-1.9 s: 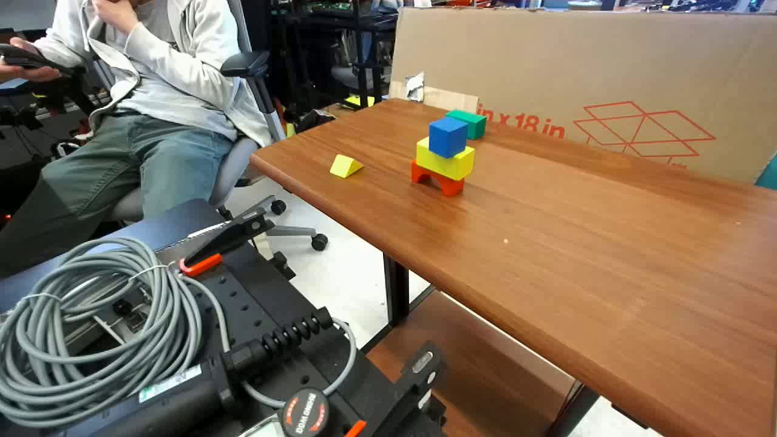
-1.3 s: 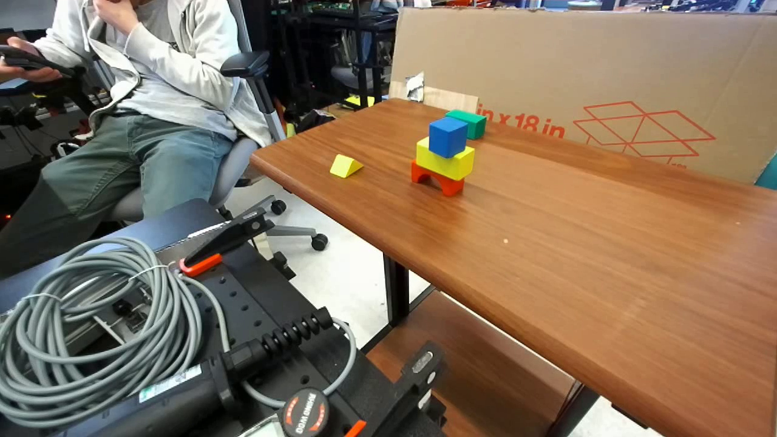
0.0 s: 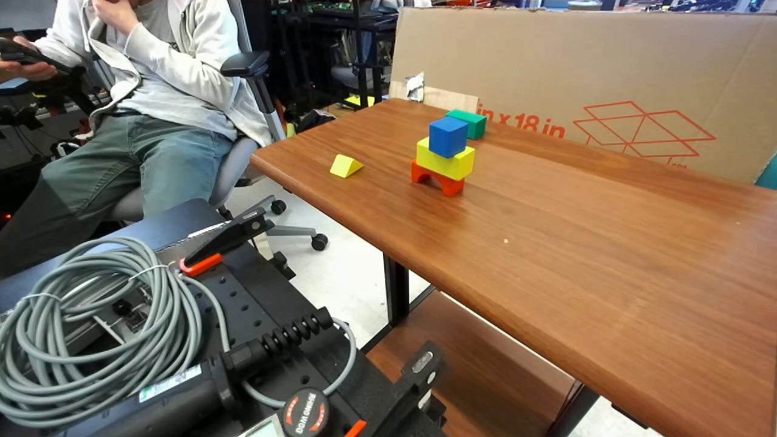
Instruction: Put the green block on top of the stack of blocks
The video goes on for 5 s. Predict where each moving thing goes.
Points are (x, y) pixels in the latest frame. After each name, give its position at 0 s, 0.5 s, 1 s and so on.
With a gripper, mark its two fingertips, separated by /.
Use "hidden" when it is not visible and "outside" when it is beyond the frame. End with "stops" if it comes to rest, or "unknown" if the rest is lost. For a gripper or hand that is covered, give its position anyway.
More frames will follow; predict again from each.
black robot gripper: outside outside outside outside outside (425, 63)/(479, 70) (427, 87)/(478, 98) (433, 99)/(482, 110) (434, 109)/(482, 119) (434, 114)/(483, 125) (434, 118)/(480, 130)

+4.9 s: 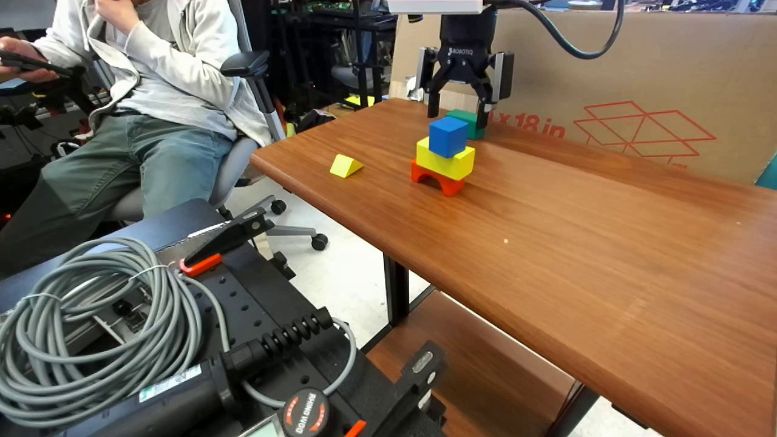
green rectangular block: (465, 124) (456, 120) (475, 96) (500, 16) hidden (439, 16) (442, 42) (445, 69) (453, 87) (455, 98) (452, 105)
black robot gripper: (433, 117)/(481, 129) (438, 122)/(474, 133) (455, 102)/(495, 107) (473, 28)/(528, 28) outside (413, 27)/(469, 35) (416, 51)/(469, 63) (420, 76)/(471, 90) (428, 94)/(478, 109) (430, 104)/(479, 120) (428, 110)/(476, 126)

